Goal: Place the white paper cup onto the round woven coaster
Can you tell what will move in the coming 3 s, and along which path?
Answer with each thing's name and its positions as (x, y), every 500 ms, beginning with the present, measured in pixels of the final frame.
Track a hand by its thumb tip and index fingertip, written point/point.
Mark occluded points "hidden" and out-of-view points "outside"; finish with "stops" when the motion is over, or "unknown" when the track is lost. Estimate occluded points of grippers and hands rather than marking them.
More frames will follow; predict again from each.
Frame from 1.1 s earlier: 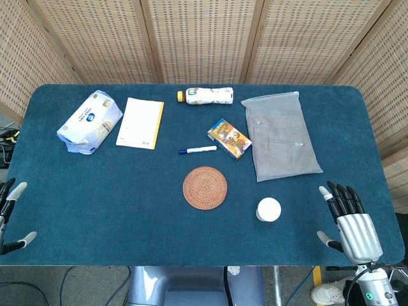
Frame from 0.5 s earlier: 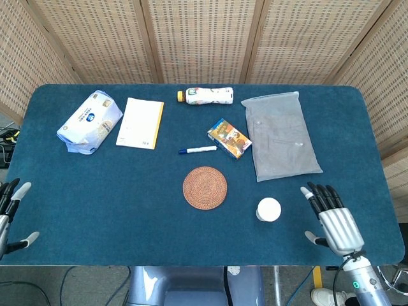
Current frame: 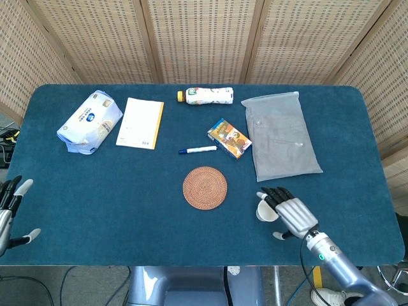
white paper cup: (268, 210) (271, 216) (254, 199) (219, 183) (205, 183) (205, 180) (205, 180)
left robot hand: (40, 230)/(32, 180) (41, 229)/(33, 180) (42, 228)/(35, 179) (44, 226)/(38, 177) (45, 225)/(41, 177) (44, 225)/(39, 177) (43, 226)/(36, 177)
right robot hand: (274, 234)/(258, 193) (275, 227)/(265, 203) (257, 208)/(247, 185) (221, 192)/(213, 170) (208, 194)/(199, 168) (214, 195)/(199, 156) (244, 189)/(232, 151)

